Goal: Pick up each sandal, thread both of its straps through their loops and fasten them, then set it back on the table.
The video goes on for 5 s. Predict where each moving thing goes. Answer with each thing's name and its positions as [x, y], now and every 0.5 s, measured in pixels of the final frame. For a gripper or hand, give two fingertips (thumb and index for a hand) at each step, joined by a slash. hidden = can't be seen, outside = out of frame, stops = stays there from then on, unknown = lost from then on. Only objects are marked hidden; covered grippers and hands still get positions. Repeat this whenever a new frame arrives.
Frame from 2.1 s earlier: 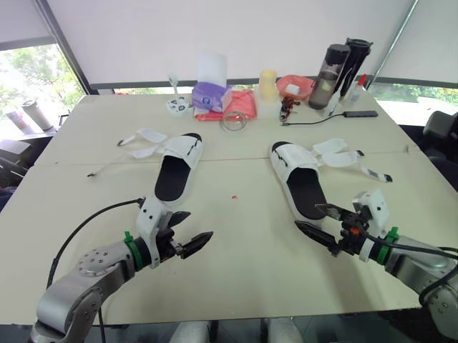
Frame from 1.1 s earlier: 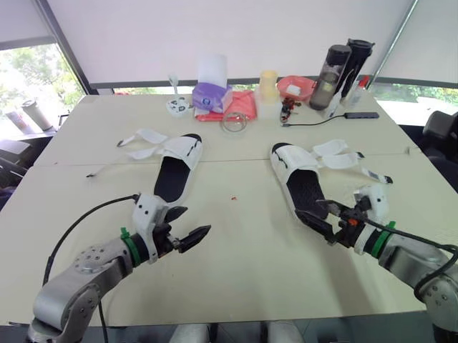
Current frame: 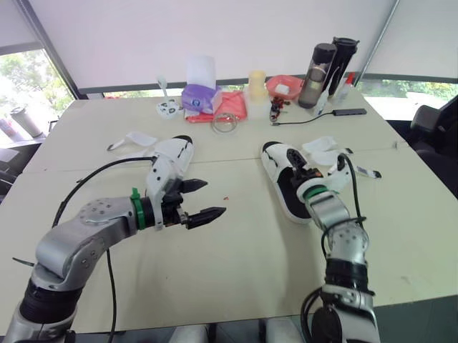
white and black strap sandal: [291, 178] [292, 177] [290, 186] [288, 204] [286, 222] [282, 216] [279, 212] stops
left gripper: [208, 183]/[226, 209] [205, 187]/[225, 211] [203, 189]/[223, 213] [207, 195]/[225, 220] [210, 200]/[228, 227] [212, 202]/[230, 228] [214, 204]/[231, 229] [224, 207]/[232, 226] [242, 213]/[242, 218] [243, 216]/[242, 221] [242, 217]/[242, 222]
right gripper: [289, 150]/[295, 164] [289, 147]/[293, 159] [269, 172]/[273, 177] [266, 195]/[270, 199] [263, 217]/[267, 220] [256, 207]/[261, 209] [257, 201]/[262, 202] [280, 201]/[288, 199] [286, 155]/[291, 163] [273, 141]/[282, 162] [272, 142]/[279, 165]

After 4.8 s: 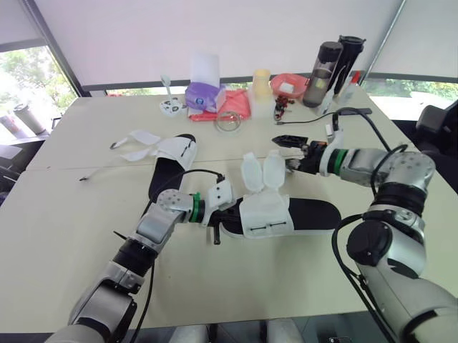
right gripper: [272, 139]/[280, 162] [272, 145]/[278, 169] [283, 141]/[280, 167] [278, 145]/[278, 157] [270, 137]/[272, 141] [263, 147]/[266, 151] [265, 214]/[267, 213] [287, 264]/[291, 232] [276, 226]/[283, 207] [252, 225]/[260, 217] [244, 231]/[254, 225]

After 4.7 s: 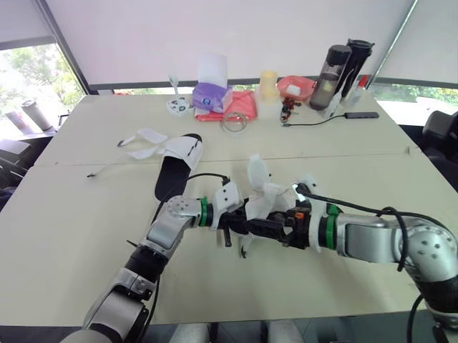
white and black strap sandal: [283, 214] [283, 214] [283, 214] [283, 214] [283, 214] [283, 213] [283, 213] [287, 215] [288, 218] [289, 222] [290, 224]
right gripper: [242, 224]/[250, 222] [245, 235]/[256, 228] [249, 246]/[261, 234] [252, 257]/[266, 240] [263, 226]/[272, 218] [274, 196]/[278, 197] [279, 195]/[281, 197] [283, 204]/[285, 207] [283, 209]/[285, 211] [282, 212]/[284, 213] [284, 213]/[287, 215]

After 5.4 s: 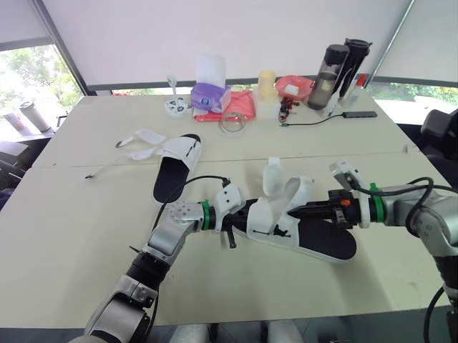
right gripper: [287, 212]/[289, 214] [291, 211]/[293, 212] [288, 217]/[290, 217] [281, 219]/[288, 202] [275, 207]/[281, 204] [275, 207]/[279, 206] [276, 208]/[278, 209] [277, 213]/[280, 214] [280, 214]/[283, 216] [279, 222]/[282, 222] [276, 233]/[279, 232]
human hand: outside outside outside outside outside outside [413, 133]/[428, 141] [419, 131]/[432, 138] [420, 140]/[423, 145] [432, 162]/[436, 169] [441, 160]/[445, 166]

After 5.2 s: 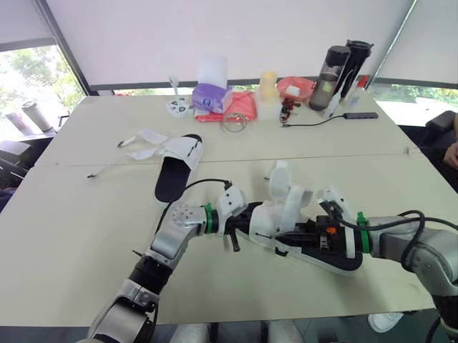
white and black strap sandal: [295, 232] [297, 232] [298, 232] [299, 232] [299, 233] [300, 233] [300, 234] [302, 239] [305, 244] [307, 249] [308, 250]
left gripper: [258, 220]/[257, 225] [259, 223]/[258, 228] [260, 225]/[259, 230] [260, 227]/[260, 232] stops
right gripper: [274, 237]/[278, 237] [278, 250]/[285, 242] [282, 263]/[293, 247] [279, 264]/[291, 250] [280, 281]/[285, 278] [278, 316]/[281, 312] [285, 315]/[287, 311] [290, 284]/[293, 280] [295, 248]/[297, 244] [299, 212]/[301, 209] [303, 204]/[320, 198]
human hand: [444, 159]/[449, 165] [444, 161]/[448, 167] [444, 162]/[447, 169] [446, 161]/[450, 170] [435, 154]/[441, 163] [426, 149]/[433, 157] [422, 148]/[428, 156] [428, 142]/[433, 149] [436, 134]/[441, 141] [444, 127]/[448, 132] [445, 125]/[449, 130]

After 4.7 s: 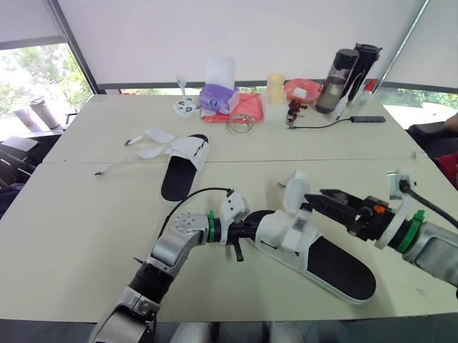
white and black strap sandal: [308, 250] [308, 250] [308, 250] [308, 249] [309, 247] [308, 248] [308, 249] [308, 249] [312, 251] [317, 250] [322, 249]
left gripper: [263, 228]/[263, 233] [263, 228]/[263, 233] [263, 228]/[263, 233] [263, 228]/[263, 233] [263, 227]/[263, 232] [263, 228]/[263, 233] [264, 228]/[264, 233] [264, 228]/[263, 233] [270, 241]/[268, 246] [276, 242]/[275, 247] [282, 239]/[281, 245]
right gripper: [304, 196]/[320, 191] [303, 209]/[321, 202] [302, 209]/[306, 209] [311, 185]/[314, 186] [316, 180]/[318, 182] [311, 199]/[314, 200] [312, 211]/[315, 212] [320, 209]/[327, 210] [317, 180]/[322, 184] [304, 173]/[310, 179] [288, 173]/[296, 181]

